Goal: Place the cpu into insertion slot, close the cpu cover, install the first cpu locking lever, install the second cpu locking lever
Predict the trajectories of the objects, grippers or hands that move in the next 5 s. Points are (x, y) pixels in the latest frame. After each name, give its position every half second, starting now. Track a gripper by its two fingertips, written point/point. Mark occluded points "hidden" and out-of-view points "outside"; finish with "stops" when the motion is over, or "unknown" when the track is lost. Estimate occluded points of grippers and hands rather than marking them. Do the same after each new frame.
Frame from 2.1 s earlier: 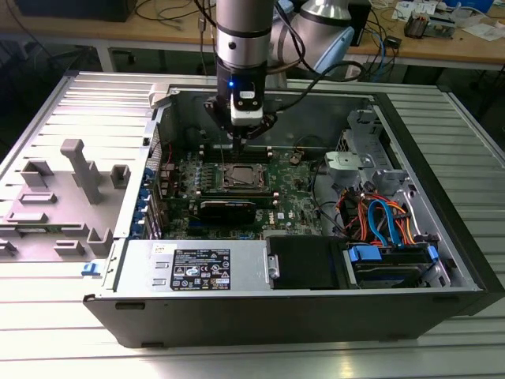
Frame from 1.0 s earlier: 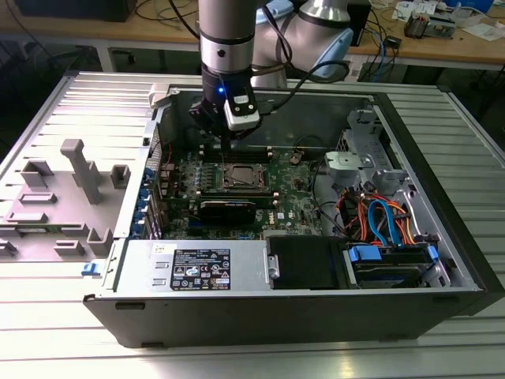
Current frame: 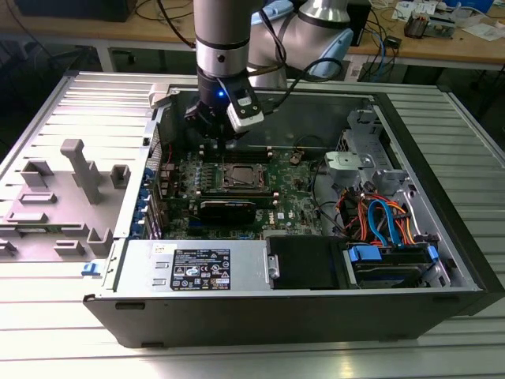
gripper: (222, 152)/(222, 152) (221, 151)/(221, 151) (212, 151)/(211, 151) (211, 150)/(211, 150) (211, 146)/(210, 146) (210, 146)/(209, 146) (210, 146)/(209, 146) (210, 146)/(209, 146) (210, 145)/(210, 145) (214, 145)/(214, 145) (217, 145)/(217, 145)

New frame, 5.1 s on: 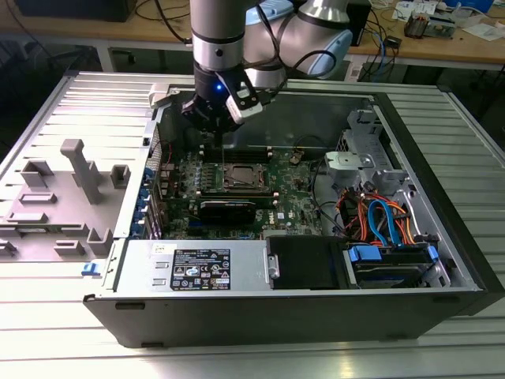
metal CPU locking lever: (223, 156) (230, 156) (238, 156) stops
gripper: (218, 145)/(218, 145) (224, 145)/(223, 145) (227, 145)/(226, 145) (227, 145)/(227, 145) (227, 145)/(227, 145) (227, 145)/(227, 145) (228, 147)/(228, 147) (232, 150)/(231, 150) (234, 151)/(234, 151) stops

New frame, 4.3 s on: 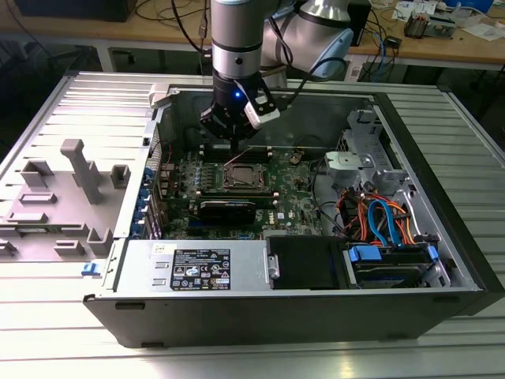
gripper: (234, 152)/(234, 152) (235, 152)/(235, 152) (236, 154)/(236, 154) (237, 155)/(237, 155) (239, 155)/(238, 155) (239, 156)/(239, 156) (240, 155)/(240, 155) (242, 155)/(241, 155) (244, 156)/(244, 156) stops

